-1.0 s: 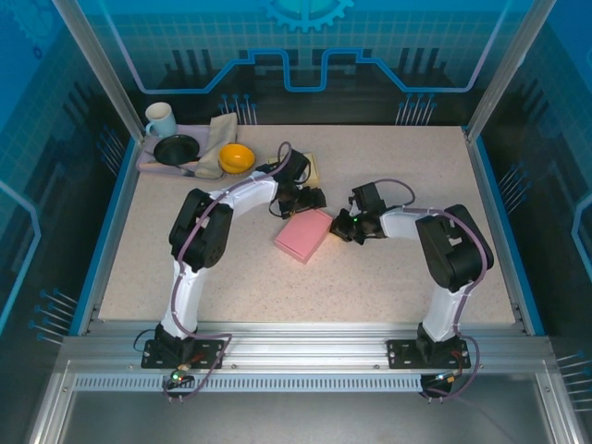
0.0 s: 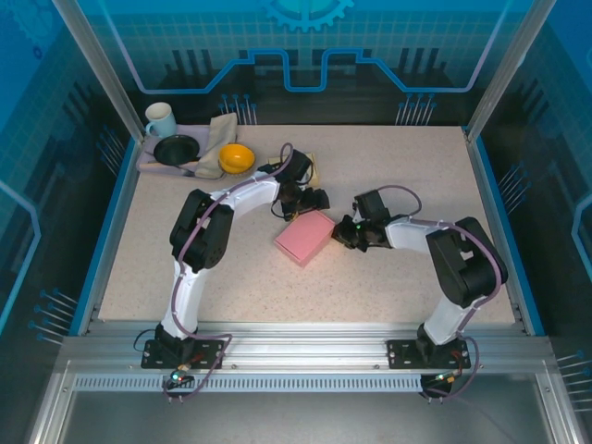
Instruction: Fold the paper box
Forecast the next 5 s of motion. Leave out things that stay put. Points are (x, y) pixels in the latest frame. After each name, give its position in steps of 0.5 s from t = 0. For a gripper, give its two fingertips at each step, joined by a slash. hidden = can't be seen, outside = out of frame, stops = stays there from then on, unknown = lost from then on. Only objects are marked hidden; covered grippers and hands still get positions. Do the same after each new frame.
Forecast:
pink paper box: (304, 238) (304, 237) (304, 237) (304, 237) (304, 237) (304, 233) (302, 226) (294, 215) stops
robot's left gripper: (302, 217)/(324, 210) (292, 198)/(316, 191) (239, 227)/(267, 209) (259, 265)/(280, 243) (274, 256)/(289, 239) (281, 249)/(295, 234) (271, 228)/(286, 216) (266, 214)/(282, 203) (261, 217)/(281, 204) (225, 179)/(254, 167) (204, 212)/(237, 213)
robot's right gripper: (333, 237)/(335, 238) (349, 241)/(356, 242) (354, 193)/(386, 190) (337, 186)/(358, 185) (317, 219)/(331, 215) (320, 229)/(331, 226) (317, 228)/(325, 228) (311, 216)/(320, 217) (311, 214)/(325, 215) (354, 192)/(379, 190) (399, 220)/(433, 225)

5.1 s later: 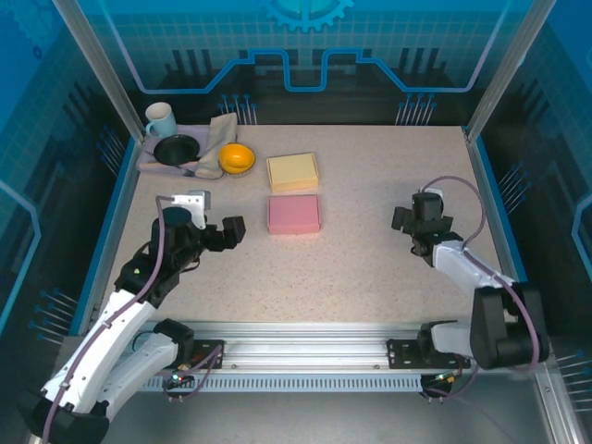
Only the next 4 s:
robot's left gripper: (206, 217)/(239, 218) (214, 215)/(245, 221) (203, 214)/(237, 219) (187, 251)/(217, 238) (168, 217)/(200, 204) (172, 223)/(202, 213) (194, 206)/(224, 206) stops
robot's right gripper: (404, 214)/(437, 221) (409, 207)/(441, 215) (385, 205)/(416, 200) (381, 206)/(412, 201) stops

